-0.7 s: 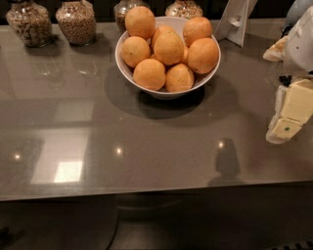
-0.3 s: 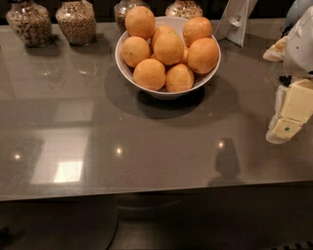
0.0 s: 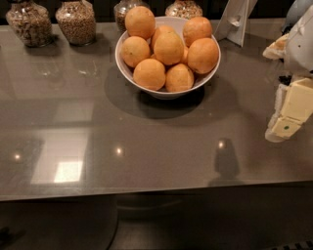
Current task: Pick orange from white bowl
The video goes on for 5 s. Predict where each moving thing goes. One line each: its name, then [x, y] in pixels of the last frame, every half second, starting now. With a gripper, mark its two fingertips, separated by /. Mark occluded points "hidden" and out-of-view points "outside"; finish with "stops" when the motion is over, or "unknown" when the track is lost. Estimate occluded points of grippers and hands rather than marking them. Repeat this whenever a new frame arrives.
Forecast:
robot gripper: [270, 137]/[264, 54] [253, 124]/[252, 42] [234, 109]/[242, 33] [214, 94]/[232, 25] [200, 86]/[226, 24] [190, 75]/[215, 24] [187, 67]/[207, 27] [188, 64]/[205, 29] [192, 67]/[210, 28] [194, 71]/[210, 35] [193, 74]/[207, 40]

